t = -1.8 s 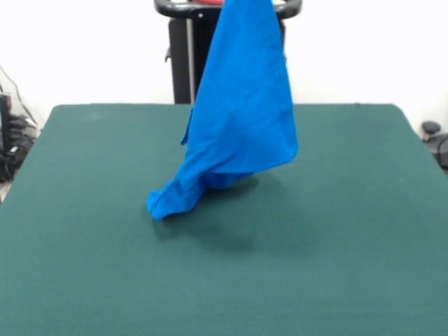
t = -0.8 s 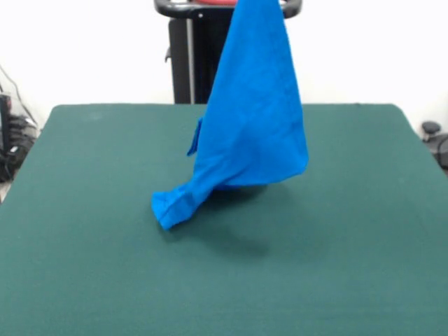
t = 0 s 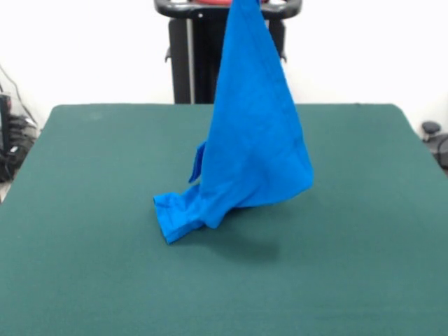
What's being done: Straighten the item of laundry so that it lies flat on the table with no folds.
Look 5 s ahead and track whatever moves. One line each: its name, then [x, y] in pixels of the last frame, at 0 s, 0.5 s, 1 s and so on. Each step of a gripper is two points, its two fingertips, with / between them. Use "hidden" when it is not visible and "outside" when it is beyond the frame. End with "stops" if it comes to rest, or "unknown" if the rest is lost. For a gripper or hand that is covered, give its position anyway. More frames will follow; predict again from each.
blue T-shirt: [246, 136] [225, 128] [200, 123] [190, 125] [187, 137] [190, 151] [192, 164] [193, 177] [195, 185] [192, 187] [195, 190]
gripper: outside outside outside outside outside [131, 27]/[131, 27] [142, 51]/[142, 51] [151, 73]/[151, 73] [140, 85]/[140, 85] [121, 94]/[121, 94] [133, 100]/[133, 100]

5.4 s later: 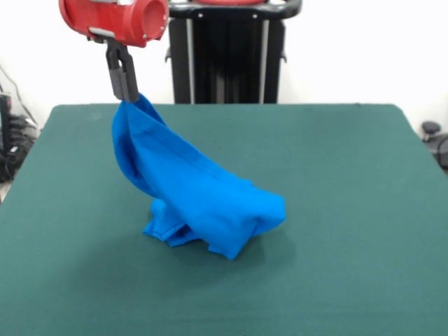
blue T-shirt: [195, 190] [195, 189] [197, 190] [196, 232] stops
gripper: [129, 99]/[129, 99] [126, 99]/[126, 99] [130, 100]/[130, 100] [145, 103]/[117, 95] [146, 100]/[118, 91] [147, 91]/[118, 82] [155, 69]/[123, 61] [185, 56]/[151, 48] [192, 60]/[164, 51] [187, 44]/[167, 36] [173, 36]/[158, 27]

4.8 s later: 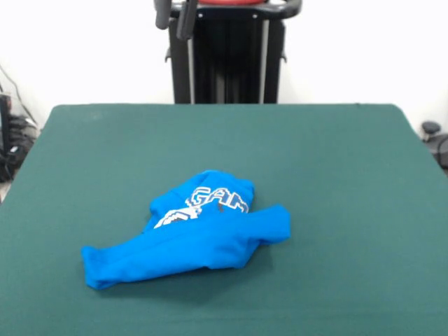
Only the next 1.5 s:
gripper: [179, 36]/[163, 28] [170, 48]/[156, 38] [171, 78]/[157, 68] [193, 96]/[179, 84]

